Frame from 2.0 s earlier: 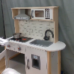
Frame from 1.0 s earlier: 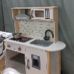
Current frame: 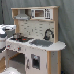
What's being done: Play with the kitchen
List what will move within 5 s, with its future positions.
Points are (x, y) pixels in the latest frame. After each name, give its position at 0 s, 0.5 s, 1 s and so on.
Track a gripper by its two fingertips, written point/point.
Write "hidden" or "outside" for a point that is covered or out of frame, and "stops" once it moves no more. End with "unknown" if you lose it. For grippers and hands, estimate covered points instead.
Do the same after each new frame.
gripper: (11, 25)/(16, 25) (12, 22)/(17, 22) (14, 19)/(19, 19) (19, 18)/(24, 18) (24, 16)/(29, 17) (28, 15)/(34, 16) (30, 15)/(36, 16) (30, 16)/(36, 16) (31, 15)/(36, 16) (32, 16)/(34, 16) (31, 16)/(31, 16)

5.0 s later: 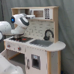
gripper: (31, 16)/(31, 16) (31, 16)/(31, 16) (30, 16)/(30, 16) (30, 17)/(30, 17) (28, 17)/(29, 17) (23, 16)/(29, 16) (17, 12)/(23, 13) (13, 11)/(19, 12) (12, 10)/(18, 11) (12, 8)/(18, 10) (11, 7)/(17, 8)

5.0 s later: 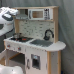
gripper: (11, 7)/(17, 8) (9, 6)/(15, 8) (7, 6)/(14, 8) (6, 6)/(12, 9) (6, 7)/(12, 10) (6, 7)/(11, 12) (6, 8)/(12, 13) (7, 8)/(12, 14) (8, 9)/(13, 15) (9, 10)/(13, 16) (10, 11)/(13, 17)

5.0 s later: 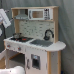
gripper: (10, 11)/(13, 17) (13, 11)/(15, 18) (16, 9)/(18, 16) (18, 9)/(20, 16) (21, 9)/(23, 16) (22, 11)/(23, 14) (27, 13)/(27, 13) (32, 14)/(32, 14) (32, 15)/(32, 15) (32, 15)/(32, 15) (33, 16)/(33, 16)

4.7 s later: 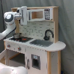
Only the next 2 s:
white toy microwave door: (40, 15) (41, 15) (41, 15) (42, 16) (42, 16)
gripper: (32, 16)/(32, 16) (33, 16)/(33, 16) (34, 17)/(34, 17) (34, 17)/(34, 17) (34, 16)/(34, 16)

